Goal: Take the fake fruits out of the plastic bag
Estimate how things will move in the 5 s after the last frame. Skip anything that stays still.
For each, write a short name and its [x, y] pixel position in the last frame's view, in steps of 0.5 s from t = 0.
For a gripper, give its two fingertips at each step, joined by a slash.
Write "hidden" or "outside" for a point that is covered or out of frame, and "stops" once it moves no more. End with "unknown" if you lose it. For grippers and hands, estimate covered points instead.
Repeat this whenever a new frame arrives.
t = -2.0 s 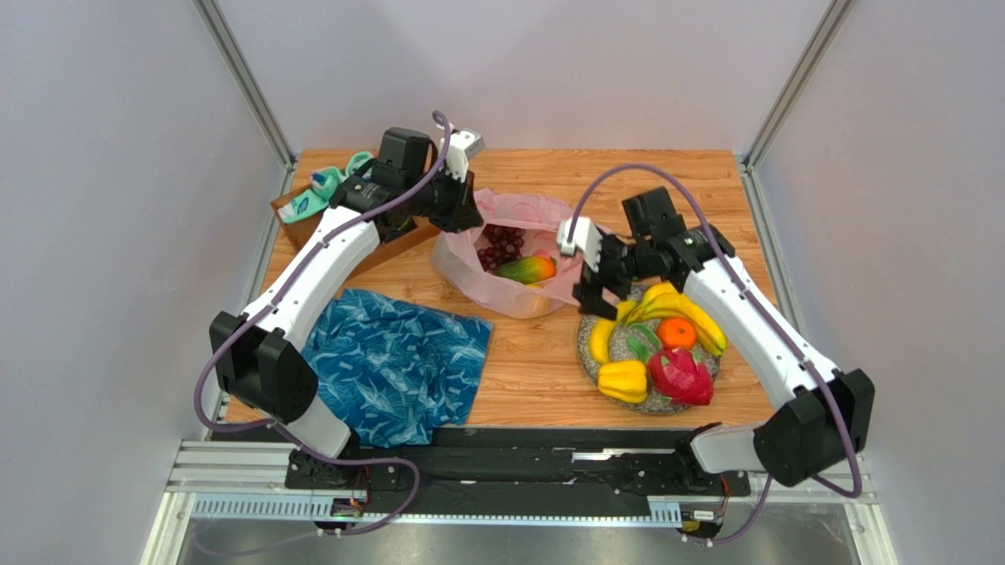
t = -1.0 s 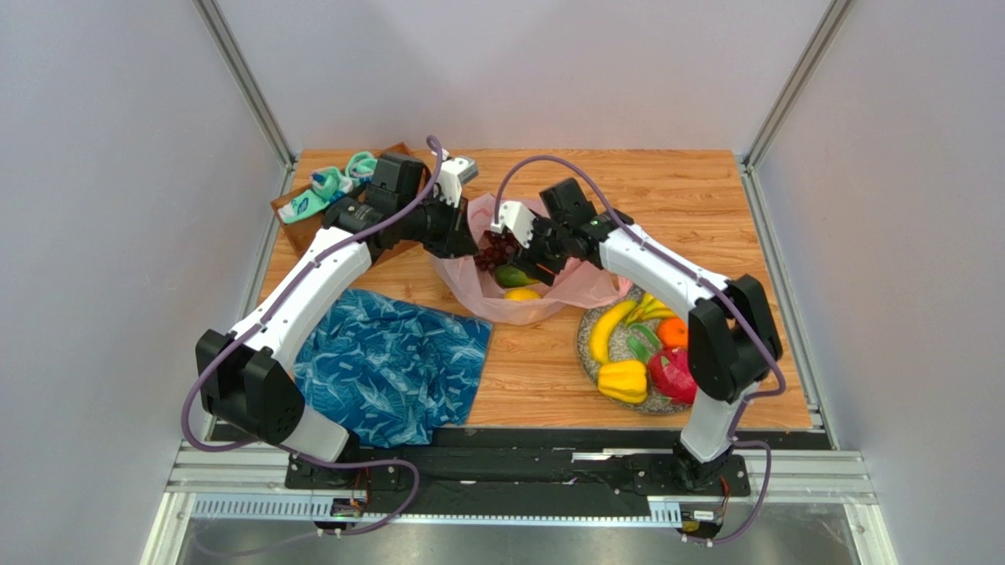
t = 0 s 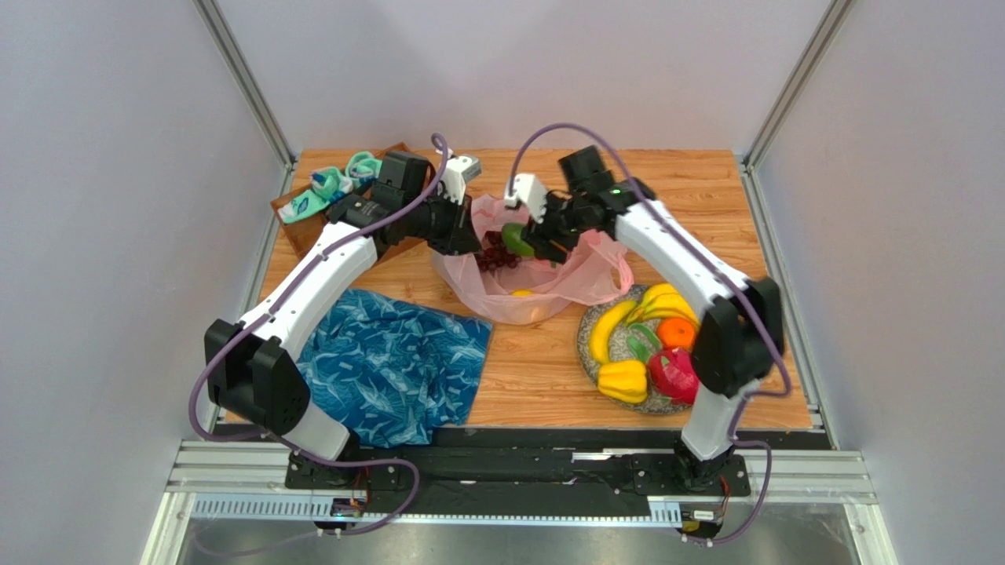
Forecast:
pink plastic bag: [528, 261] [525, 259] [523, 259] [518, 260] [518, 261] [525, 264] [527, 264] [532, 267] [542, 271] [539, 270] [537, 279]
green and orange mango: [529, 242] [587, 303] [614, 345] stops
yellow lemon: [526, 301] [526, 301] [526, 302] [523, 303] [525, 304] [528, 300] [548, 294] [558, 300] [549, 305] [545, 308] [534, 321]
robot's right gripper: [538, 257]/[545, 231] [612, 326]/[610, 297] [634, 355]/[625, 315] [570, 275]/[573, 247] [521, 266]/[525, 242] [511, 286]/[519, 269] [520, 317]/[540, 288] [539, 326]/[556, 302] [526, 259]/[540, 239] [544, 291]/[558, 272] [561, 338]/[575, 309]

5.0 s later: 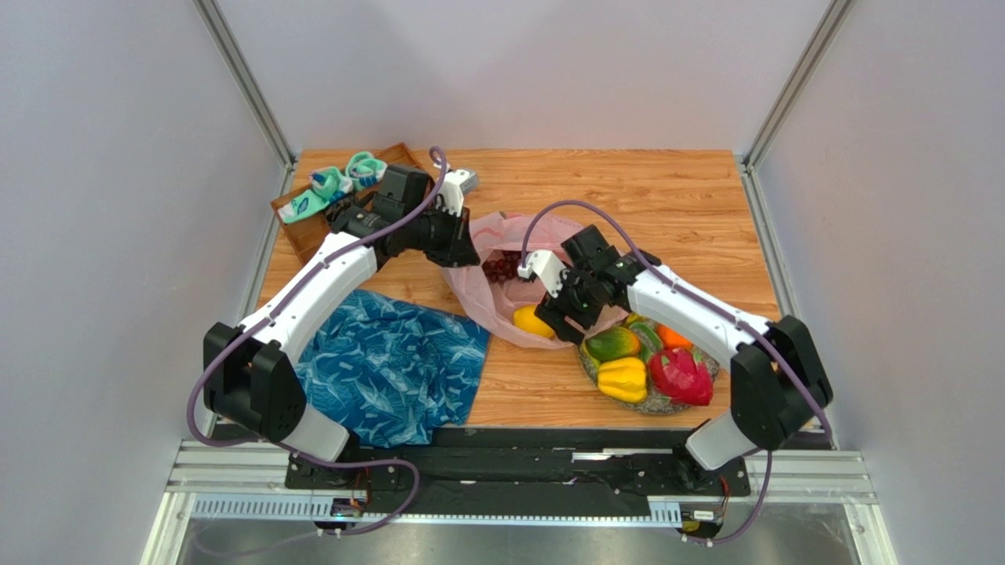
yellow lemon: [534, 322] [535, 320] [532, 320] [525, 317] [532, 319] [527, 322] [529, 310] [566, 257] [650, 309] [655, 329] [645, 328]
robot's left gripper: [479, 261]/[479, 261] [483, 265]/[483, 265] [482, 267]/[482, 267] [485, 267]/[485, 267] [489, 266]/[489, 266] [480, 297]/[480, 297] [480, 296]/[480, 296] [483, 285]/[483, 285] stops
robot's right gripper: [561, 338]/[575, 309] [535, 312]/[549, 279] [538, 337]/[547, 308] [544, 286]/[554, 259] [528, 296]/[539, 275] [522, 333]/[537, 310] [525, 335]/[539, 313] [565, 271]/[581, 246] [688, 323]/[711, 302] [639, 352]/[660, 320] [573, 271]/[587, 238]

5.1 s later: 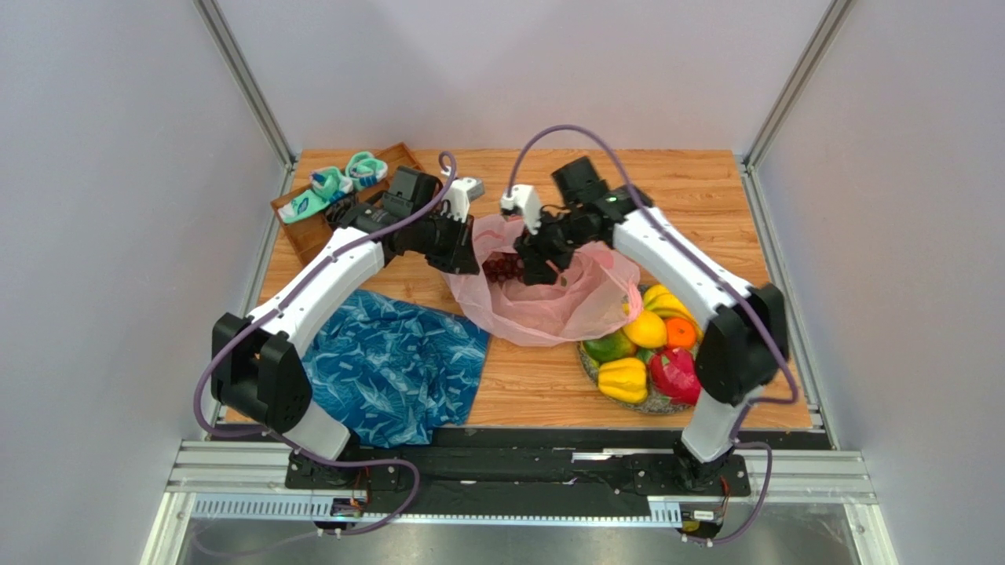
pink plastic bag: [543, 279] [515, 272] [506, 251] [520, 259] [493, 263] [513, 237] [538, 237] [532, 253] [522, 238] [525, 253] [528, 271]
small green watermelon: hidden [465, 267] hidden hidden hidden hidden hidden hidden [490, 248] hidden hidden
bunch of dark red grapes: [507, 267] [499, 271] hidden [506, 262] [484, 261] hidden hidden [530, 258] [528, 252] [532, 260] [535, 269]
robot's left gripper: [478, 270]/[478, 270] [446, 264]/[446, 264] [499, 177]/[499, 177] [454, 301]/[454, 301] [400, 293]/[400, 293] [472, 118]/[472, 118] [467, 278]/[467, 278] [455, 255]/[455, 255] [455, 271]/[455, 271] [459, 299]/[459, 299] [451, 337]/[451, 337]
robot's right gripper: [528, 281]/[536, 262] [496, 272]/[513, 254] [482, 258]/[505, 241] [507, 261]/[532, 246] [475, 262]/[497, 244] [570, 206]/[604, 189] [560, 271]/[587, 247] [510, 260]/[530, 237] [476, 252]/[506, 228] [499, 266]/[528, 242] [540, 308]/[568, 282]

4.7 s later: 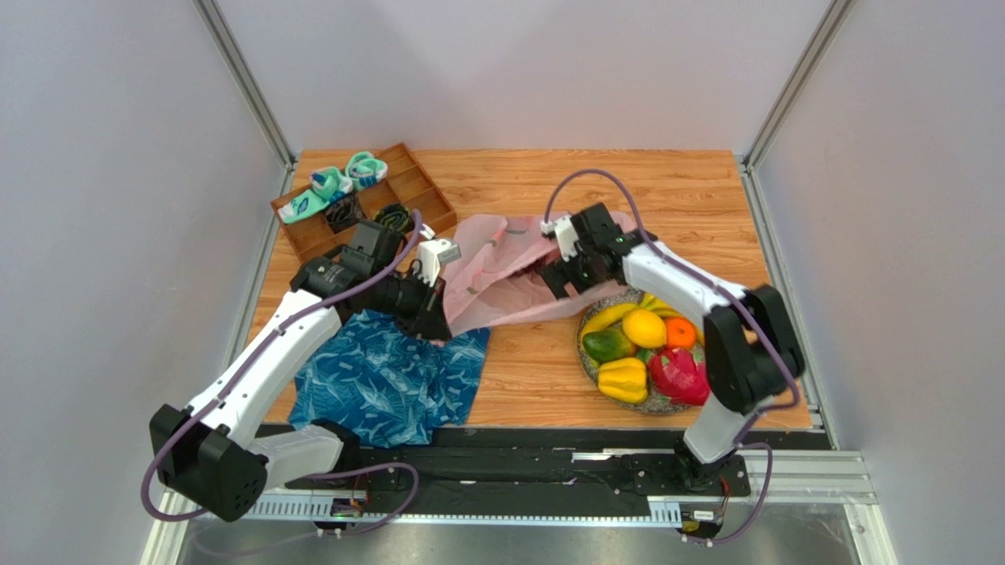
pink plastic bag: [531, 270] [525, 271] [521, 269] [520, 267] [525, 266] [517, 292] [500, 305] [481, 307] [477, 307] [476, 309] [490, 292]
small green watermelon: hidden [488, 281] [488, 285] [484, 284] [482, 276] hidden hidden hidden hidden hidden [506, 231]
robot's left gripper: [451, 337]/[451, 337] [452, 326]/[452, 326] [456, 319]/[456, 319] [459, 332]/[459, 332] [456, 325]/[456, 325] [458, 237]/[458, 237] [432, 338]/[432, 338] [400, 310]/[400, 310] [410, 312]/[410, 312] [411, 310]/[411, 310] [421, 271]/[421, 271]
robot's right gripper: [561, 309]/[592, 286] [510, 276]/[536, 251] [486, 284]/[509, 263] [481, 287]/[501, 274] [509, 284]/[511, 282] [552, 332]/[554, 330] [538, 325]/[543, 315] [455, 313]/[472, 289] [439, 323]/[465, 304] [444, 326]/[465, 308] [481, 270]/[499, 241]

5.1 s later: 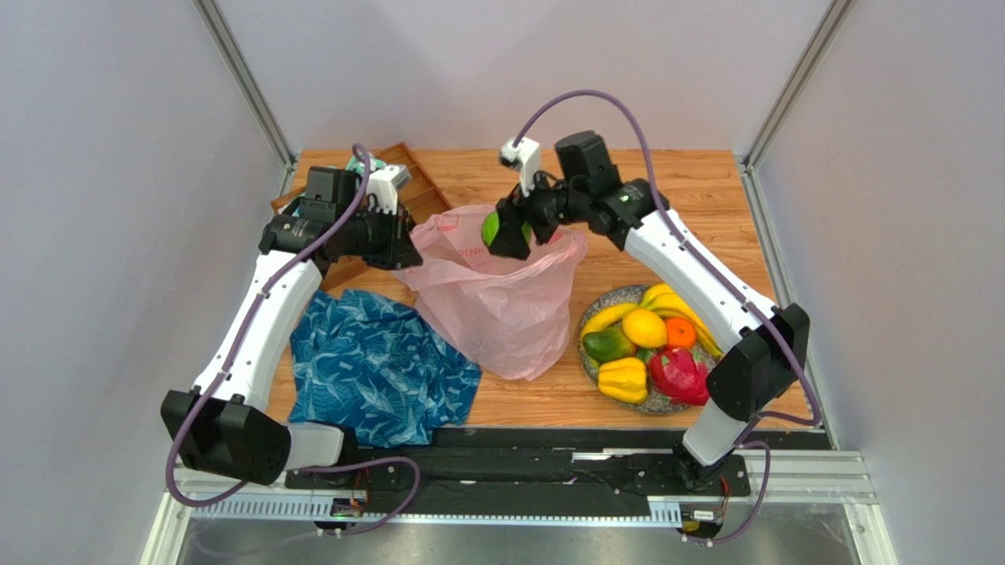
pink plastic bag: [495, 287] [496, 286] [498, 286] [498, 286] [495, 291] [496, 297] [501, 303] [499, 310] [499, 306] [503, 289] [504, 262]
small green watermelon: [506, 231] [618, 276] [679, 312] [679, 309] [678, 308] [678, 308] [678, 308] hidden hidden hidden [678, 308]
bunch of dark red grapes: hidden hidden hidden hidden [492, 304] hidden hidden hidden hidden hidden [524, 201]
robot's left gripper: [422, 261]/[422, 261] [430, 248]/[430, 248] [433, 248]/[433, 248] [436, 251]/[436, 251] [438, 282]/[438, 282] [434, 305]/[434, 305] [437, 312]/[437, 312] [435, 313]/[435, 313] [434, 312]/[434, 312] [434, 292]/[434, 292] [452, 216]/[452, 216]
robot's right gripper: [491, 249]/[510, 223] [601, 297]/[627, 261] [659, 324]/[690, 307] [655, 303]/[693, 283] [587, 245]/[616, 216] [520, 274]/[536, 249] [547, 231]/[573, 179] [509, 321]/[525, 289] [502, 344]/[519, 307] [503, 284]/[503, 284] [528, 187]/[528, 186]

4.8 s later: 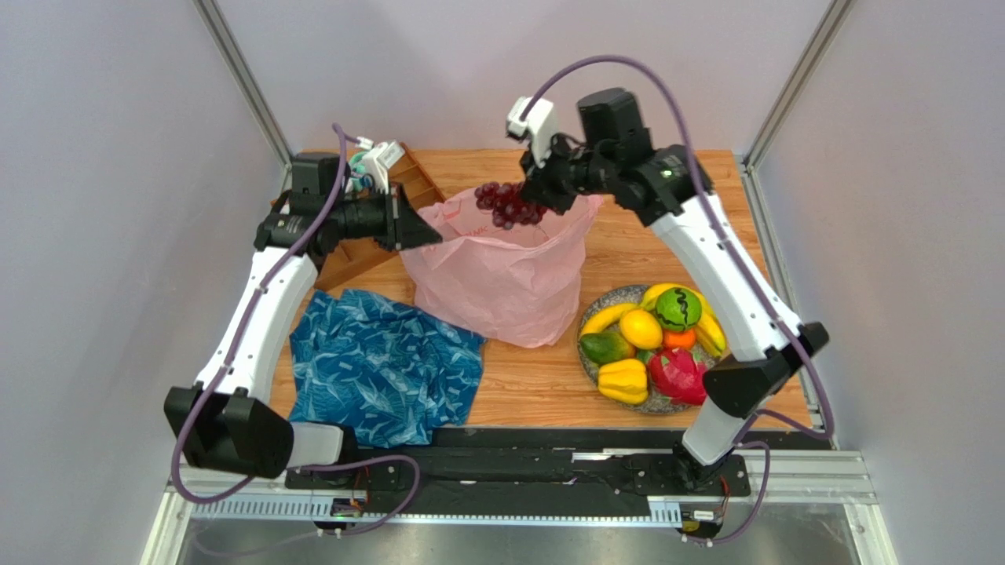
bunch of dark red grapes: [510, 204] [547, 195] [630, 259] [644, 323] [647, 344] [631, 373] [627, 420] [628, 438] [613, 421] [599, 393] [595, 367]
robot's left gripper: [442, 238]/[442, 238] [454, 224]/[454, 224] [442, 232]/[442, 232] [442, 236]/[442, 236] [441, 243]/[441, 243] [441, 243]/[441, 243] [442, 243]/[442, 243] [441, 250]/[441, 250] [427, 254]/[427, 254] stops
robot's right gripper: [520, 196]/[520, 196] [546, 186]/[546, 186] [654, 225]/[654, 224] [651, 306]/[651, 306] [651, 329]/[652, 329] [650, 330]/[654, 320] [644, 344]/[652, 319] [633, 429]/[626, 403] [642, 422]/[640, 419] [597, 369]/[597, 368] [618, 339]/[618, 339]

